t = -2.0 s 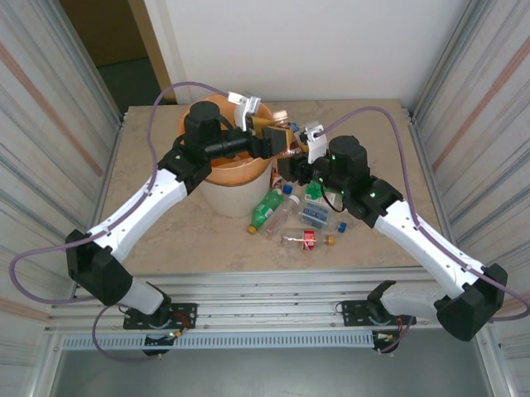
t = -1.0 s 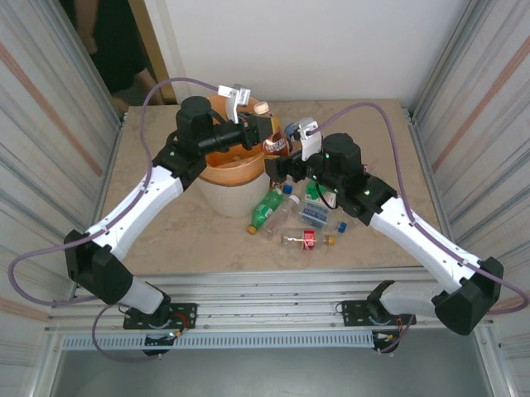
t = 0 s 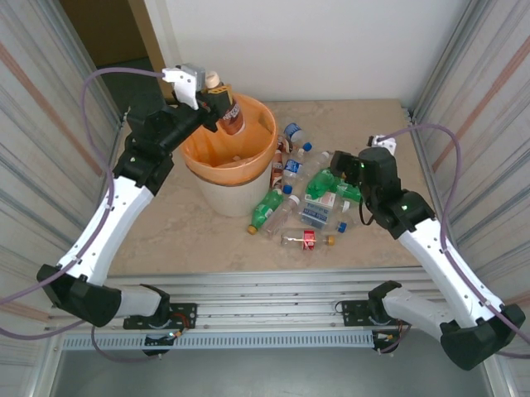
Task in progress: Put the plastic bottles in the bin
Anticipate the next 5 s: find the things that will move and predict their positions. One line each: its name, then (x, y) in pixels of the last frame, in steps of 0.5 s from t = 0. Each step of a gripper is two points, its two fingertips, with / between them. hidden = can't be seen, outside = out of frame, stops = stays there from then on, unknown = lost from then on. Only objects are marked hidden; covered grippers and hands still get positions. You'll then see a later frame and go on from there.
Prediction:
brown coffee bottle: (226, 106) (229, 119) (232, 133) (232, 145) (234, 149) stops
robot's left gripper: (221, 83)/(228, 87) (230, 94)/(238, 98) (234, 113)/(241, 117) (235, 127)/(242, 130) (232, 132)/(245, 138) (227, 128)/(246, 136) (212, 114)/(238, 126) (195, 129)/(226, 139) stops
robot's right gripper: (342, 155)/(375, 164) (366, 170)/(395, 186) (368, 179)/(396, 196) (370, 184)/(396, 202) (366, 192)/(392, 210) (366, 194)/(391, 213) (363, 194)/(387, 213) (357, 203)/(379, 222) (354, 208)/(372, 224) (353, 215)/(368, 227) (357, 215)/(370, 226)

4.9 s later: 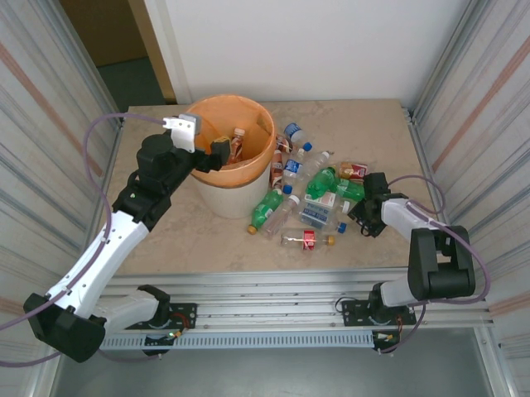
clear bottle with green neck band: (364, 212) (371, 192) (355, 169) (311, 154) (285, 157) (282, 155) (279, 152) (271, 147) (252, 141) (233, 135) (222, 144)
robot's left gripper: (192, 129)/(225, 138) (191, 130)/(223, 136) (198, 131)/(229, 137) (227, 132)/(251, 139) (269, 130)/(285, 141) (285, 133)/(290, 136) (285, 131)/(291, 136) (265, 111)/(274, 118) (221, 83)/(233, 88) (216, 95)/(228, 99) (223, 112)/(235, 116)
robot's right gripper: (356, 216)/(368, 227) (365, 203)/(379, 214) (343, 177)/(359, 182) (301, 175)/(318, 170) (279, 180)/(295, 171) (277, 177)/(292, 167) (275, 175)/(299, 161) (291, 169)/(322, 154) (302, 166)/(336, 157) (330, 163)/(362, 169) (336, 169)/(364, 181)

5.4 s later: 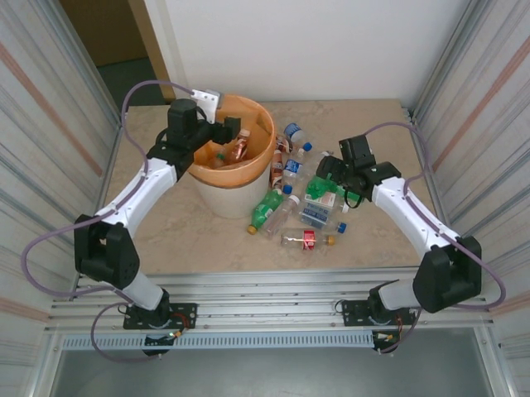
green bottle with yellow cap: (322, 182) (322, 182) (322, 182) (323, 183) (325, 183) (325, 170) (321, 157) (299, 150) (277, 156) (276, 155) (272, 151)
robot's left gripper: (216, 111)/(237, 118) (200, 108)/(228, 116) (194, 125)/(223, 128) (193, 126)/(222, 129) (192, 126)/(221, 128) (192, 126)/(221, 128) (198, 126)/(225, 128) (234, 117)/(257, 126) (262, 120)/(275, 127) (271, 124)/(276, 127) (268, 122)/(273, 125)
robot's right gripper: (325, 170)/(353, 181) (317, 172)/(344, 183) (312, 178)/(337, 188) (311, 179)/(331, 188) (312, 182)/(328, 189) (313, 181)/(329, 187) (314, 168)/(331, 170) (290, 169)/(308, 163) (275, 175)/(292, 164) (273, 172)/(290, 161) (274, 171)/(305, 153)

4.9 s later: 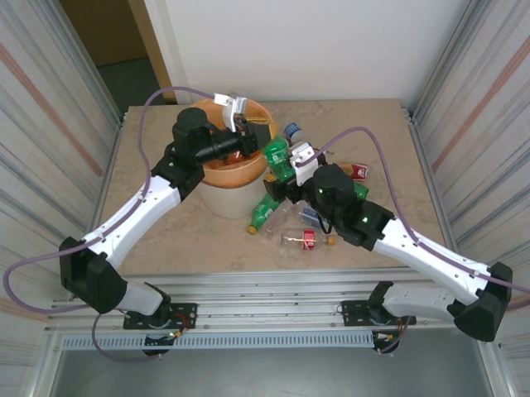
green bottle with yellow cap: (276, 155) (255, 134) (227, 118) (220, 131) (213, 143) (221, 142) (227, 139) stops
robot's left gripper: (270, 123)/(275, 126) (240, 98)/(247, 102) (203, 83)/(212, 87) (206, 97)/(215, 100) (208, 113)/(216, 117) (203, 115)/(221, 123) (187, 106)/(217, 115) (171, 128)/(204, 134) (162, 132)/(196, 135) stops
robot's right gripper: (270, 173)/(301, 154) (305, 162)/(340, 150) (337, 156)/(369, 157) (333, 166)/(365, 170) (333, 172)/(364, 177) (329, 179)/(360, 184) (328, 191)/(358, 195) (315, 207)/(345, 207) (297, 243)/(322, 227) (295, 246)/(317, 228) (291, 249)/(309, 231)

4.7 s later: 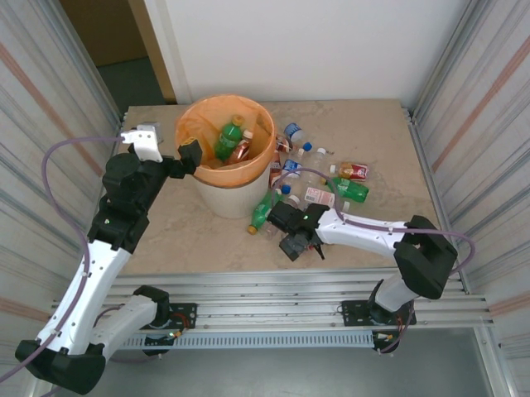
clear bottle with red label and yellow cap: (305, 241) (304, 242) (303, 243) (307, 231) (301, 196) (288, 163) (280, 156) (277, 154) (243, 117) (206, 100) (205, 120)
robot's left gripper: (160, 135)/(194, 138) (159, 135)/(193, 137) (159, 135)/(193, 137) (161, 133)/(195, 135) (206, 130)/(233, 137) (260, 132)/(278, 148) (275, 138)/(287, 150) (275, 136)/(286, 146) (234, 98)/(250, 109) (198, 84)/(216, 91) (201, 99)/(220, 105)
robot's right gripper: (293, 247)/(314, 228) (291, 251)/(308, 234) (293, 251)/(306, 239) (296, 242)/(309, 232) (298, 194)/(316, 186) (279, 169)/(296, 159) (269, 161)/(285, 150) (263, 164)/(292, 144) (277, 163)/(309, 145) (286, 165)/(319, 151) (291, 164)/(324, 153)

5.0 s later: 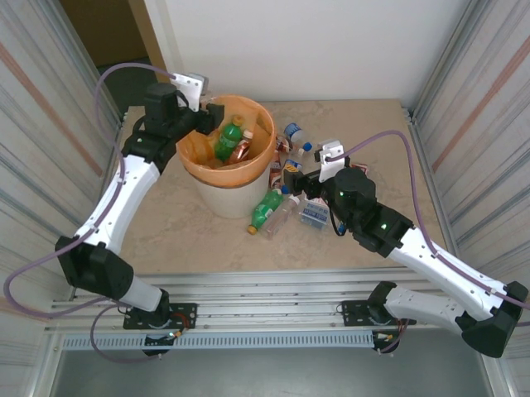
clear bottle with red label and yellow cap: (205, 120) (205, 136) (210, 147) stops
robot's left gripper: (201, 99)/(220, 105) (201, 116)/(219, 122) (201, 114)/(225, 122) (190, 104)/(222, 115) (170, 132)/(204, 137) (157, 140)/(190, 138) (156, 141)/(189, 138) (158, 142)/(191, 138) stops
robot's right gripper: (291, 164)/(324, 153) (293, 165)/(326, 156) (295, 166)/(328, 158) (293, 180)/(324, 181) (282, 203)/(309, 207) (270, 212)/(294, 215) (268, 216)/(291, 219) (267, 216)/(289, 220) (269, 219)/(288, 222) (275, 224)/(291, 226) (280, 227)/(291, 228)

